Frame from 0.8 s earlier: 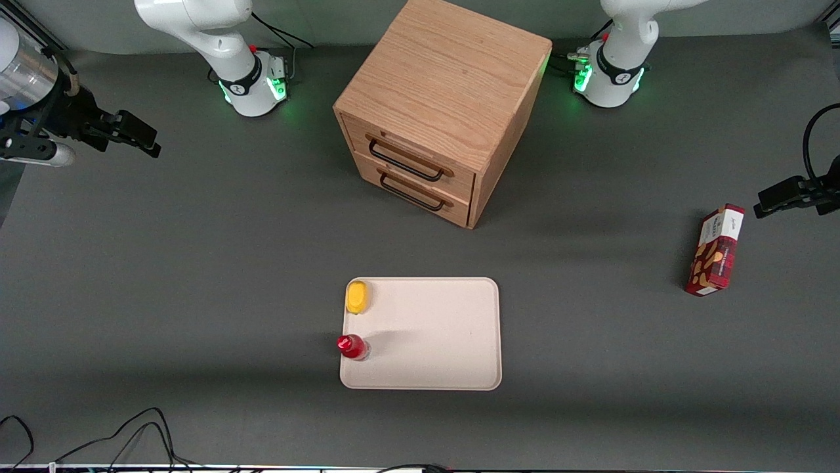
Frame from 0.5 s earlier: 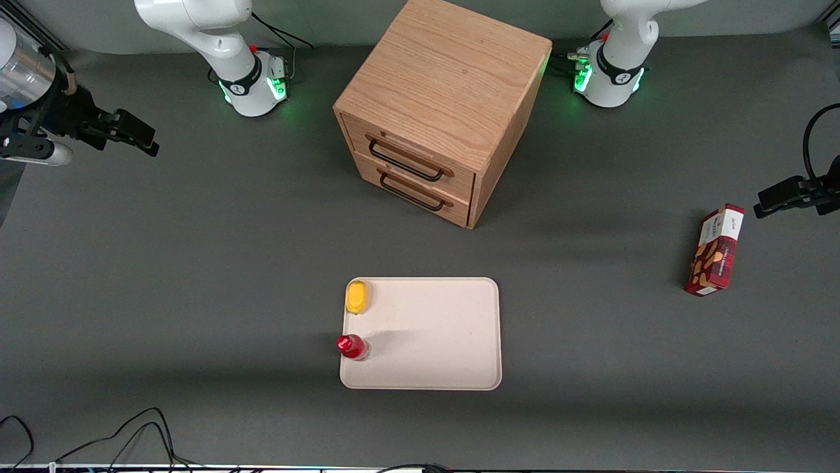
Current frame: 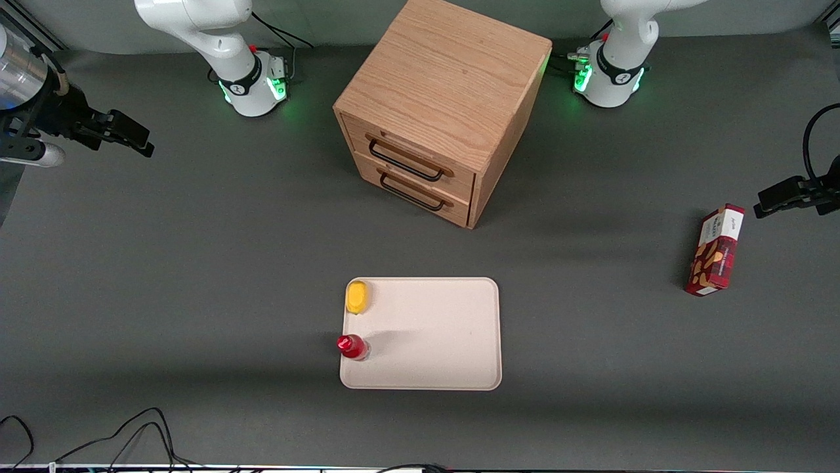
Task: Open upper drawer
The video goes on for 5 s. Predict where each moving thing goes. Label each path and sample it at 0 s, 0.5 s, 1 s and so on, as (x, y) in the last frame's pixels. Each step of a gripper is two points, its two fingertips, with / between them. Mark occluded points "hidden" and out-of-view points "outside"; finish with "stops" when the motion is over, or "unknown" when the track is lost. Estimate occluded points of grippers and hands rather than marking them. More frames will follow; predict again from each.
wooden upper drawer with black handle: (433, 114) (433, 114) (433, 114) (433, 114) (433, 114) (433, 114) (432, 117) (425, 128) (415, 146) (405, 164) (395, 180)
gripper: (102, 146)/(150, 152) (118, 143)/(167, 133) (222, 160)/(253, 121) (342, 185)/(357, 141) (385, 195)/(398, 154) (392, 195)/(404, 156) (392, 202)/(404, 164) (389, 222)/(402, 185) (377, 244)/(392, 208) (365, 260)/(381, 224) (354, 276)/(371, 240)

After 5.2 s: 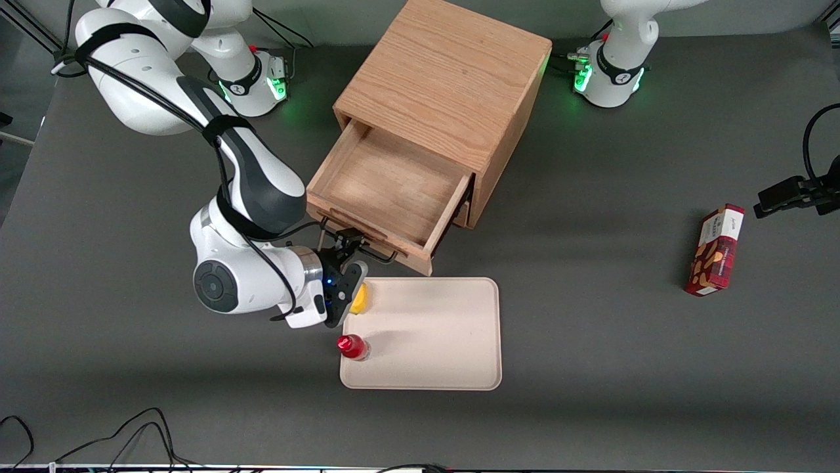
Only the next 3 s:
wooden upper drawer with black handle: (392, 185) (384, 199) (382, 202) stops
gripper: (349, 281)/(366, 245) (333, 292)/(350, 257) (328, 301)/(346, 265) (327, 303)/(345, 267) (287, 283)/(311, 237) (204, 203)/(250, 162) (126, 79)/(182, 63)

